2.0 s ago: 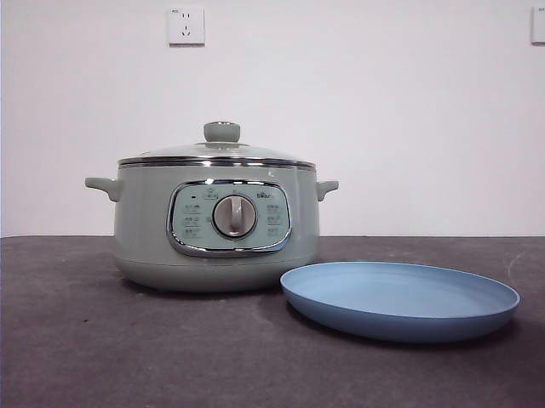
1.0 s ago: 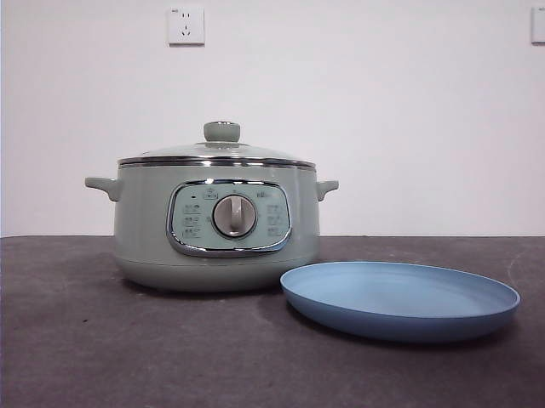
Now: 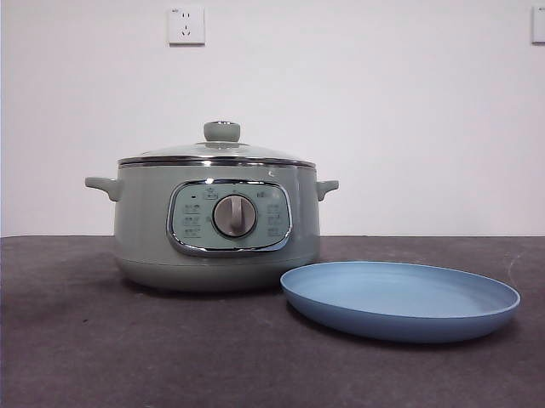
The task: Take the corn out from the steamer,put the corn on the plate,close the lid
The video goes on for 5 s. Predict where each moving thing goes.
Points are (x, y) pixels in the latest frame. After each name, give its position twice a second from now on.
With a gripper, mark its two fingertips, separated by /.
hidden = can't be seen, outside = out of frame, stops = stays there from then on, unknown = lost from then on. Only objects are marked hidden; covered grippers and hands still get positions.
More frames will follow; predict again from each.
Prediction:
glass lid with knob: (217, 150) (217, 150) (217, 150) (217, 150) (217, 150) (217, 150) (217, 150) (217, 150) (217, 150) (215, 146) (203, 68)
left gripper: outside outside outside outside (159, 35)/(208, 5) (182, 92)/(230, 75) (201, 132)/(252, 127) (214, 141)/(246, 139) (218, 140)/(246, 139) (216, 135)/(244, 134) (203, 53)/(235, 51)

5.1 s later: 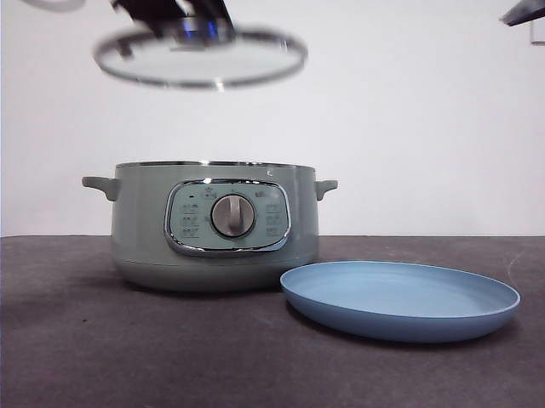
yellow corn cob: hidden hidden hidden hidden hidden hidden (267, 33) (384, 82) (406, 247) (409, 285) (410, 286)
right gripper: (468, 0)/(502, 21) (389, 0)/(433, 26) (274, 11)/(333, 71) (206, 99)/(270, 127) (189, 198)/(252, 199) (205, 186)/(257, 182) (238, 35)/(272, 25) (351, 89)/(389, 72) (370, 244)/(410, 235) (365, 264)/(426, 270) (382, 169)/(466, 197)

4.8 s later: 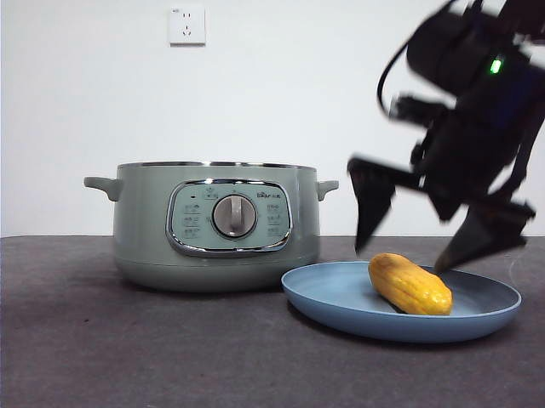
glass lid with knob: hidden (128, 4) (197, 98) (212, 134) (215, 148) stops
left gripper: outside outside (194, 81)/(227, 78) (211, 119)/(240, 117) (216, 138)/(244, 137) (216, 138)/(244, 137) (214, 140)/(243, 139) (208, 140)/(247, 137) (207, 113)/(251, 106) (207, 73)/(250, 58) (201, 53)/(244, 14)
right gripper: (358, 252)/(436, 269) (410, 71)/(502, 110) outside outside outside outside outside outside outside outside outside

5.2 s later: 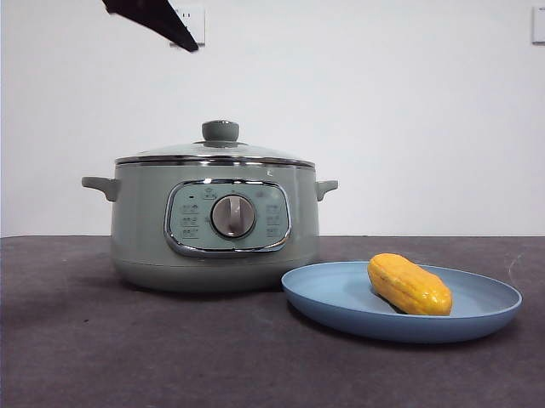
left gripper: (197, 49)/(241, 0) (195, 24)/(233, 0) (198, 16)/(232, 0) (203, 20)/(233, 0) outside outside outside outside outside outside outside

